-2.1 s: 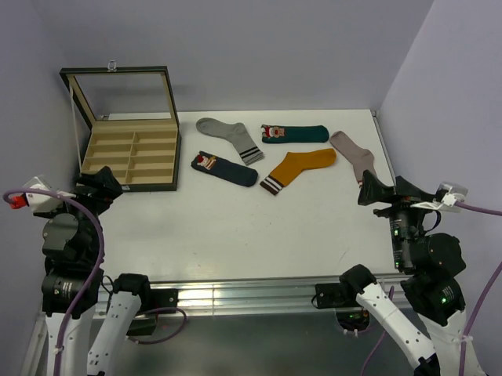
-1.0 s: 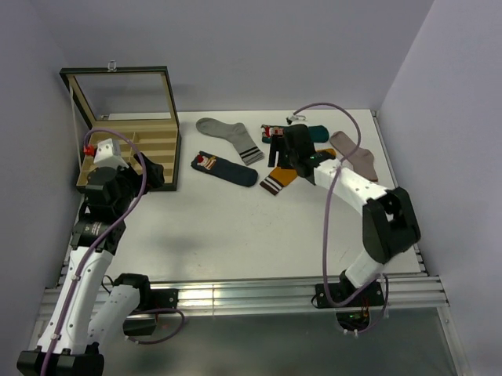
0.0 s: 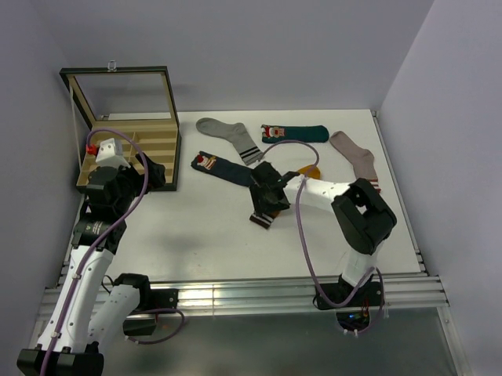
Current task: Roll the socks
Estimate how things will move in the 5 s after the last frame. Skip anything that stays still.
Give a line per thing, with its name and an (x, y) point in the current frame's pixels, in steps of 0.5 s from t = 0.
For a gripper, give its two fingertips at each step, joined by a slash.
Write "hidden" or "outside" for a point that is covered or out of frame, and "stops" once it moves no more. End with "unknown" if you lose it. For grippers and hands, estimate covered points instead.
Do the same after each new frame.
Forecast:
mustard sock with striped brown cuff: (285, 195) (284, 202) (278, 199) (274, 198) (273, 197) (272, 197) (272, 197) (270, 198) (267, 201) stops
robot's left gripper: (136, 174)/(162, 166) (137, 174)/(163, 166) (139, 175)/(164, 167) (139, 175)/(165, 167) (140, 175)/(166, 168) (140, 175)/(166, 168) (140, 175)/(166, 168) (140, 175)/(166, 168) (148, 181)/(172, 172) (186, 206)/(207, 195) (201, 213)/(218, 200)
robot's right gripper: (260, 214)/(277, 210) (254, 213)/(266, 208) (254, 225)/(262, 221) (240, 220)/(248, 215) (240, 233)/(246, 226) (244, 232)/(250, 225) (244, 232)/(250, 225) (245, 229)/(245, 229) (234, 226)/(234, 226) (233, 222)/(233, 222) (233, 222)/(234, 221)

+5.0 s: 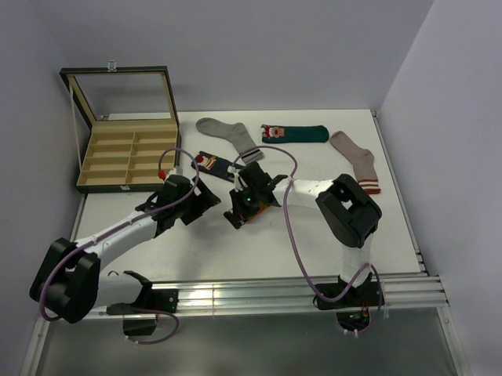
robot's left gripper: (202, 213)/(219, 200) (215, 218)/(228, 206) (225, 216)/(232, 209) (229, 212)/(231, 210) (227, 214)/(227, 214) (224, 213)/(224, 213) (222, 212)/(222, 212) (221, 212)/(221, 212) (217, 212)/(221, 209) (206, 210)/(217, 198) (217, 212)/(222, 208)
robot's right gripper: (233, 222)/(234, 221) (234, 220)/(235, 220) (233, 219)/(235, 218) (232, 220)/(236, 219) (232, 214)/(239, 210) (229, 226)/(236, 217) (226, 230)/(234, 221) (224, 225)/(229, 219) (227, 223)/(227, 223) (229, 218)/(229, 218) (233, 215)/(233, 215)

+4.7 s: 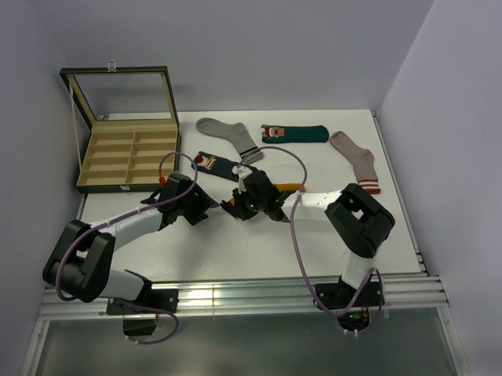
robot's left gripper: (208, 215)/(218, 204) (219, 212)/(221, 210) (219, 215)/(220, 214) (223, 209)/(224, 208) (224, 209)/(225, 208) (225, 208)/(226, 207) (225, 208)/(227, 206) stops

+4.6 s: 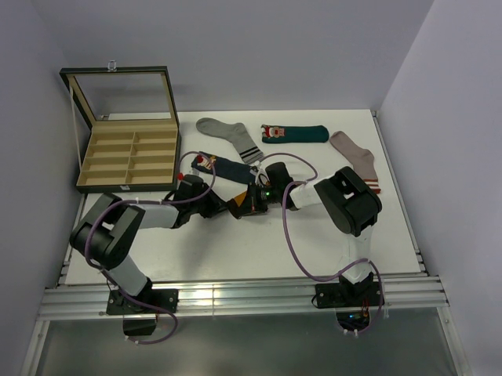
robot's left gripper: (226, 207)/(228, 205) (228, 204)/(230, 203) (227, 204)/(229, 203) (227, 204)/(229, 203) (227, 203)/(229, 202) (226, 203)/(228, 202) (227, 203)/(228, 202) (224, 204)/(230, 200) (222, 205)/(232, 199) (225, 203)/(231, 199) (230, 198)/(234, 195)
robot's right gripper: (237, 214)/(237, 214) (236, 210)/(241, 211) (241, 208)/(245, 207) (239, 207)/(240, 207) (245, 206)/(248, 205) (234, 211)/(238, 208) (238, 209)/(241, 207) (239, 207)/(240, 207) stops

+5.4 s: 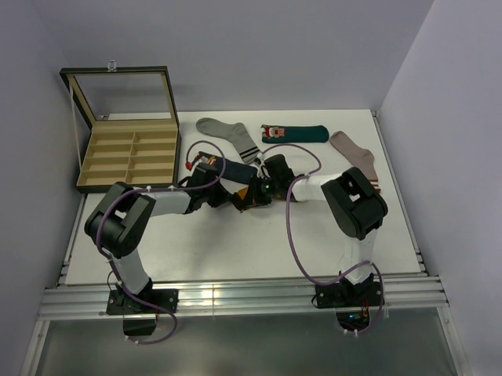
robot's left gripper: (232, 197)/(232, 197) (227, 199)/(227, 199) (226, 200)/(227, 200) (227, 200)/(227, 200) (227, 200)/(227, 200) (227, 200)/(227, 199) (213, 203)/(225, 194) (215, 208)/(226, 197) (225, 208)/(234, 201) (231, 204)/(236, 199) (234, 202)/(236, 200)
robot's right gripper: (242, 205)/(243, 206) (240, 210)/(245, 208) (232, 216)/(237, 212) (232, 216)/(237, 212) (231, 216)/(235, 212) (233, 211)/(233, 211) (236, 212)/(236, 212) (243, 210)/(243, 210) stops

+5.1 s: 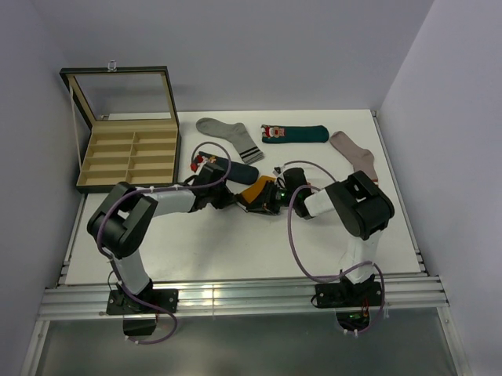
robot's right gripper: (247, 208)/(249, 209) (239, 204)/(244, 203) (237, 206)/(242, 203) (235, 206)/(240, 204) (242, 208)/(248, 205) (238, 209)/(243, 205) (237, 207)/(244, 203) (236, 209)/(242, 204) (236, 207)/(243, 203) (234, 206)/(242, 202) (240, 204)/(240, 204)

